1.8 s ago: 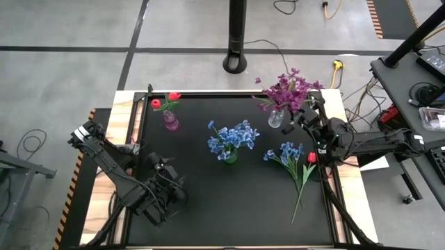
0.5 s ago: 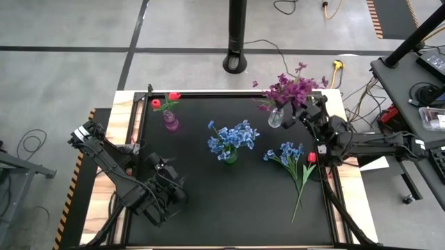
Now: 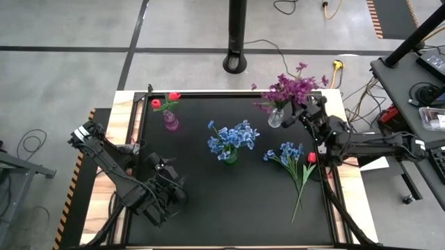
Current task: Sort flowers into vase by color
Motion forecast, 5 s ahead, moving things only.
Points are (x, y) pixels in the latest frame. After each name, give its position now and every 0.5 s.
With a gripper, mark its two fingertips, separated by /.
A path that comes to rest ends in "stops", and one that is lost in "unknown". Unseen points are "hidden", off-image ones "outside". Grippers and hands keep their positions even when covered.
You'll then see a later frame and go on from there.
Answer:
purple flower sprig: (295, 94) (292, 94) (289, 96) (288, 97) (287, 98) (285, 103) (281, 114) (281, 114) (283, 115) (285, 116) (288, 117)
right gripper: (291, 101)/(293, 99) (288, 101)/(290, 99) (285, 103)/(287, 101) (283, 104)/(286, 102) (282, 106)/(287, 101) (280, 109)/(289, 100) (277, 115)/(291, 99) (276, 118)/(289, 100) (277, 124)/(285, 106) (278, 132)/(284, 114) (280, 144)/(284, 127)

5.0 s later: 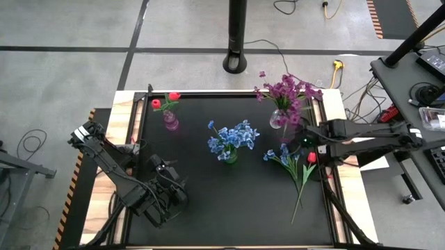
blue flower sprig: (288, 162) (287, 162) (286, 163) (282, 164) (275, 166) (268, 165) (265, 169) (258, 167) (246, 157) (241, 152) (238, 150)
right gripper: (280, 144)/(284, 127) (281, 157)/(287, 142) (282, 170)/(290, 158) (282, 177)/(289, 168) (280, 175)/(283, 172) (268, 177)/(270, 174) (262, 177)/(263, 174) (253, 169)/(254, 167) (243, 158)/(244, 155) (238, 155)/(240, 153) (236, 155)/(238, 152)

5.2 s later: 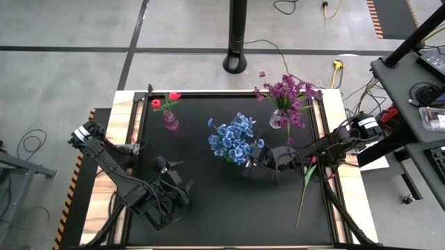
blue flower sprig: (237, 149) (237, 150) (238, 151) (237, 151) (238, 158) stops
right gripper: (236, 156)/(237, 153) (235, 156)/(237, 153) (235, 156)/(236, 153) (234, 157)/(236, 153) (234, 164)/(237, 146) (233, 166)/(238, 147) (233, 167)/(239, 148) (233, 169)/(240, 149) (235, 171)/(242, 150) (238, 173)/(245, 153) (246, 177)/(254, 157)

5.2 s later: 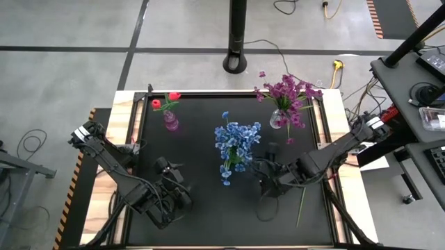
red tulip: (306, 183) (306, 183) (306, 183) (306, 183) (306, 183) (304, 183) (304, 183) (302, 192) (300, 186) stops
right gripper: (250, 178)/(258, 159) (270, 182)/(277, 165) (286, 185)/(294, 171) (296, 185)/(307, 176) (299, 184)/(309, 177) (302, 182)/(306, 179) (301, 181)/(305, 179) (297, 187)/(300, 185) (296, 182)/(299, 180) (294, 182)/(297, 180) (291, 183)/(294, 181)

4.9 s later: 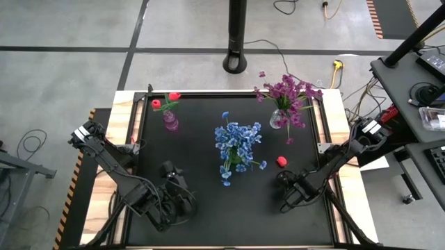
red tulip: (299, 187) (294, 194) (263, 219) (238, 219) (222, 219) (221, 217) (217, 211) (201, 190) (172, 132) (148, 74) (146, 54)
left gripper: (183, 171)/(194, 191) (184, 180)/(192, 202) (194, 194)/(202, 219) (202, 204)/(207, 230) (209, 208)/(212, 235) (215, 210)/(215, 227) (216, 211)/(216, 214) (201, 187)/(202, 191) (170, 127)/(171, 130) (147, 69)/(149, 72) (148, 49)/(149, 52)
right gripper: (293, 181)/(296, 179) (284, 189)/(286, 187) (260, 221)/(261, 218) (237, 220)/(238, 217) (223, 219)/(223, 216) (222, 219)/(222, 214) (223, 221)/(224, 210) (224, 223)/(225, 206) (226, 222)/(227, 204) (226, 218)/(228, 200) (225, 216)/(227, 199)

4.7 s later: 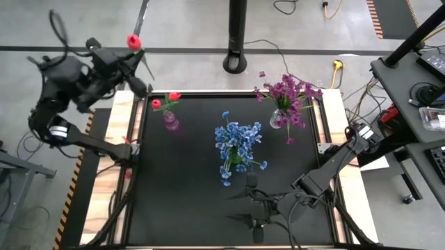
red tulip: (140, 54) (150, 53) (154, 62) (152, 69) (151, 72) (152, 74) (154, 74) (155, 74) (155, 74) (155, 75) (157, 83)
left gripper: (142, 51)/(143, 53) (152, 49)/(153, 51) (154, 56)/(155, 59) (151, 65)/(152, 67) (149, 68)/(150, 70) (151, 69)/(152, 72) (152, 69)/(154, 72) (153, 69)/(155, 72) (154, 69)/(155, 72) (153, 69)/(155, 72) (151, 67)/(159, 74)

